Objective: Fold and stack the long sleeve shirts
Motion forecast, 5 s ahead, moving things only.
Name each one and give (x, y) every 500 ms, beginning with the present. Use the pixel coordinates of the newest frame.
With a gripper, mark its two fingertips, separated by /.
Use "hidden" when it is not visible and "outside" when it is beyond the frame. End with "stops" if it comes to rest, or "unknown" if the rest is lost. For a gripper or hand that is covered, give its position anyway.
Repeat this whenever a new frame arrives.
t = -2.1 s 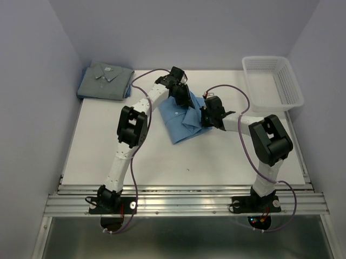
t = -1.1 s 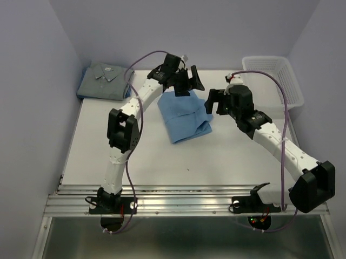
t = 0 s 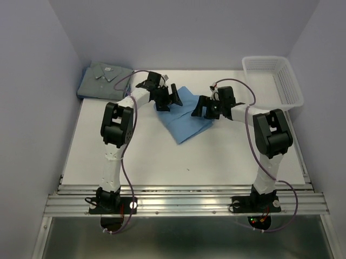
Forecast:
light blue collared shirt: (183, 115) (183, 118) (183, 119) (185, 117) (187, 118) (194, 124) stops
robot's left gripper: (169, 110)/(182, 105) (161, 111)/(175, 105) (159, 112)/(173, 106) (159, 116)/(172, 110) (159, 122)/(172, 116) (168, 134)/(181, 129) (128, 125)/(141, 115) (129, 127)/(141, 116) (150, 129)/(161, 120) (164, 125)/(175, 117) (165, 127)/(175, 119)
robot's right gripper: (192, 114)/(205, 116) (192, 113)/(204, 112) (171, 101)/(179, 99) (169, 99)/(177, 99) (169, 99)/(177, 99) (177, 102)/(187, 100) (170, 124)/(183, 114) (173, 138)/(178, 126) (178, 133)/(178, 132) stops

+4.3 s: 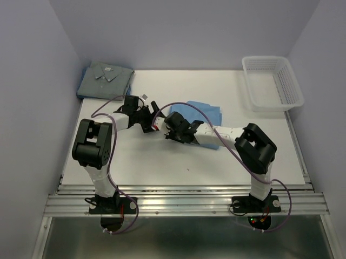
light blue collared shirt: (196, 124) (195, 124) (195, 125) (194, 125) (195, 125) (195, 126) (195, 127) (197, 129) (171, 117) (139, 102) (116, 94)
robot's left gripper: (158, 129)/(169, 120) (166, 128)/(176, 120) (162, 121)/(174, 114) (165, 126)/(178, 118) (172, 127)/(182, 119) (171, 130)/(182, 123) (173, 131)/(183, 124) (180, 127)/(180, 127) (166, 115)/(166, 115) (128, 89)/(129, 89) (112, 95)/(113, 95)
robot's right gripper: (179, 134)/(179, 133) (177, 134)/(177, 133) (177, 132)/(178, 132) (177, 129)/(177, 128) (178, 130)/(178, 129) (177, 129)/(178, 128) (177, 129)/(178, 128) (179, 132)/(179, 131) (176, 127)/(190, 112) (190, 123)/(209, 113) (193, 121)/(212, 113)

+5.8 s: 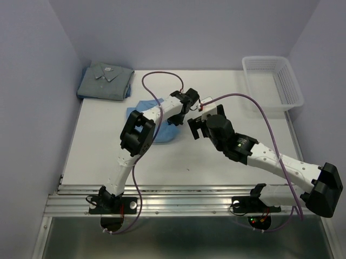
light blue collared shirt: (153, 121) (165, 122) (165, 122) (165, 122) (166, 122) (166, 122) (171, 119) stops
robot's left gripper: (170, 125)/(171, 125) (186, 116)/(202, 119) (157, 93)/(175, 92) (126, 120)/(141, 112) (135, 122)/(142, 119) (141, 115)/(141, 115) (147, 105)/(147, 105) (143, 112)/(149, 110) (143, 107)/(158, 102) (154, 134)/(167, 128) (142, 119)/(157, 114)
robot's right gripper: (194, 122)/(213, 114) (195, 120)/(214, 111) (193, 119)/(212, 110) (178, 106)/(194, 102) (176, 106)/(187, 104) (183, 106)/(183, 106) (192, 101)/(192, 101) (189, 107)/(200, 105) (184, 111)/(194, 107) (182, 130)/(192, 130) (187, 125)/(198, 122)

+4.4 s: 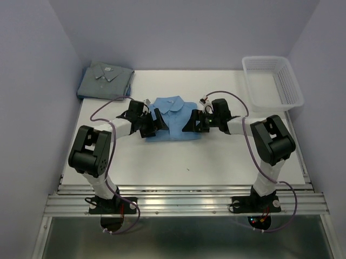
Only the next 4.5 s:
light blue collared shirt: (173, 120) (173, 120) (173, 120) (175, 119) (177, 116) (156, 103) (133, 89) (111, 76) (107, 78) (102, 82)
robot's left gripper: (155, 134)/(168, 128) (144, 123)/(159, 118) (141, 125)/(156, 121) (151, 122)/(163, 119) (161, 116)/(161, 116) (138, 92)/(138, 92) (108, 62)/(108, 62) (104, 55)/(104, 55) (95, 59)/(96, 59) (79, 70)/(96, 70)
robot's right gripper: (182, 130)/(192, 130) (185, 127)/(196, 125) (190, 125)/(202, 122) (192, 125)/(205, 122) (197, 120)/(211, 116) (200, 119)/(216, 115) (203, 119)/(219, 116) (203, 119)/(219, 115) (203, 121)/(220, 118) (203, 117)/(219, 115)

